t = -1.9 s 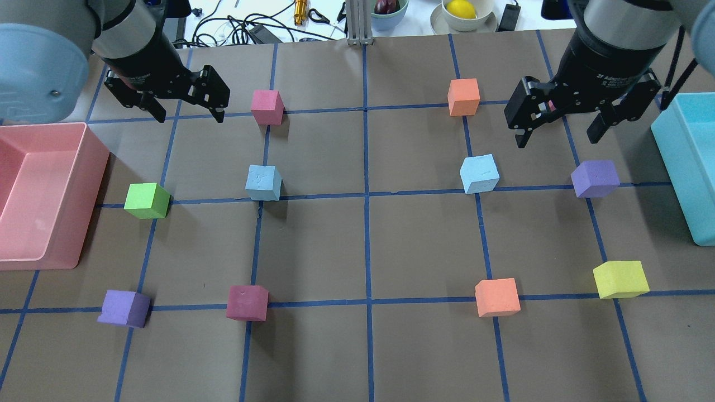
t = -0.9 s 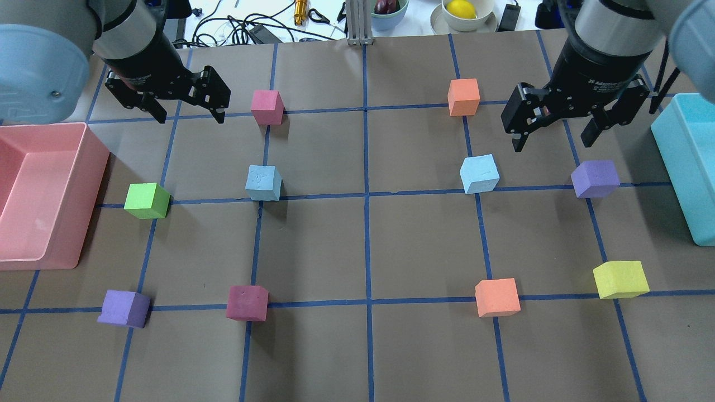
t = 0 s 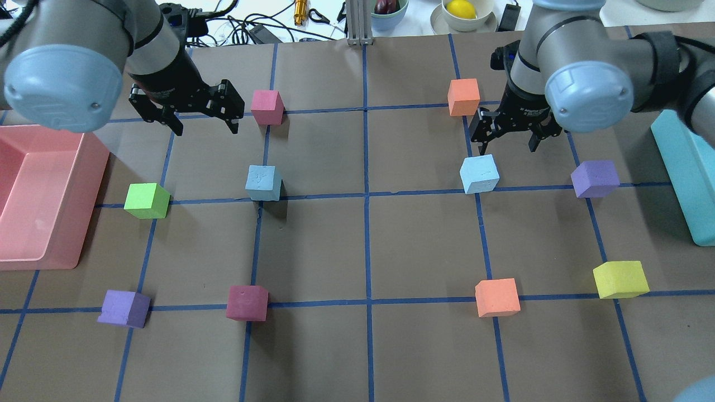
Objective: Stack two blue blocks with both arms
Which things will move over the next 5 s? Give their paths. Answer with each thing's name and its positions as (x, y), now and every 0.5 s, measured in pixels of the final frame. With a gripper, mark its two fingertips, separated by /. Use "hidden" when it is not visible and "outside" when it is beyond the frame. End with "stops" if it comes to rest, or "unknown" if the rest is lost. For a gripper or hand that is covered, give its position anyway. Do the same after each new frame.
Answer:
light blue block: (264, 183) (264, 183) (264, 183) (263, 183) (261, 182) (256, 177) (251, 172) (249, 168) (253, 168) (280, 177) (307, 186)
light blue block: (479, 174) (479, 174) (479, 174) (476, 175) (464, 172) (419, 192) (380, 212) (372, 225) stops
robot's left gripper: (185, 132)/(235, 130) (217, 159)/(262, 159) (237, 173)/(276, 174) (245, 182)/(281, 184) (253, 182)/(275, 183) (247, 173)/(267, 173) (243, 170)/(264, 171) (242, 167)/(263, 167) (241, 165)/(262, 165) (240, 164)/(262, 165) (271, 172)/(295, 172)
robot's right gripper: (484, 149)/(530, 147) (471, 159)/(513, 157) (467, 171)/(507, 169) (460, 175)/(495, 174) (452, 173)/(477, 173) (394, 190)/(420, 193) (369, 211)/(393, 214) (361, 225)/(385, 226) (352, 224)/(390, 226) (357, 201)/(399, 204) (408, 143)/(454, 149)

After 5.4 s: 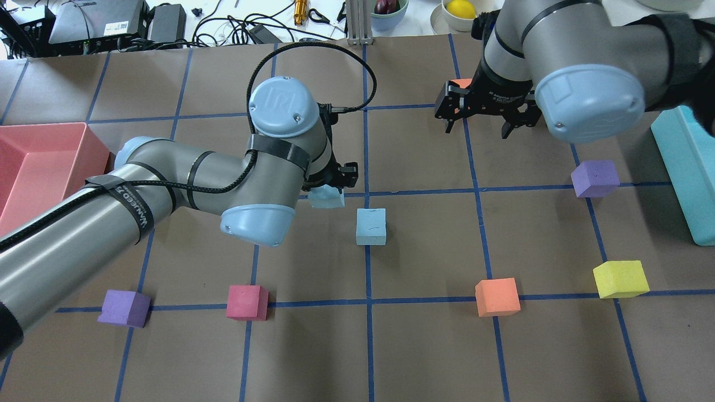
light blue block: (326, 192) (353, 213) (366, 220) (368, 217) stops
robot's left gripper: (314, 190)/(338, 188) (343, 213)/(367, 210) (355, 221)/(379, 218) (358, 214)/(383, 212) (359, 216)/(383, 214) (360, 218)/(383, 216) (350, 215)/(393, 212) (320, 189)/(366, 186) (203, 133)/(256, 133) (151, 118)/(208, 119) (154, 117)/(210, 117)
robot's right gripper: (450, 129)/(501, 134) (478, 119)/(533, 122) (495, 118)/(554, 122) (498, 125)/(558, 128) (501, 128)/(561, 129) (510, 128)/(571, 127) (510, 128)/(572, 128) (511, 129)/(573, 128) (509, 137)/(571, 136) (495, 144)/(556, 145) (492, 149)/(552, 149)

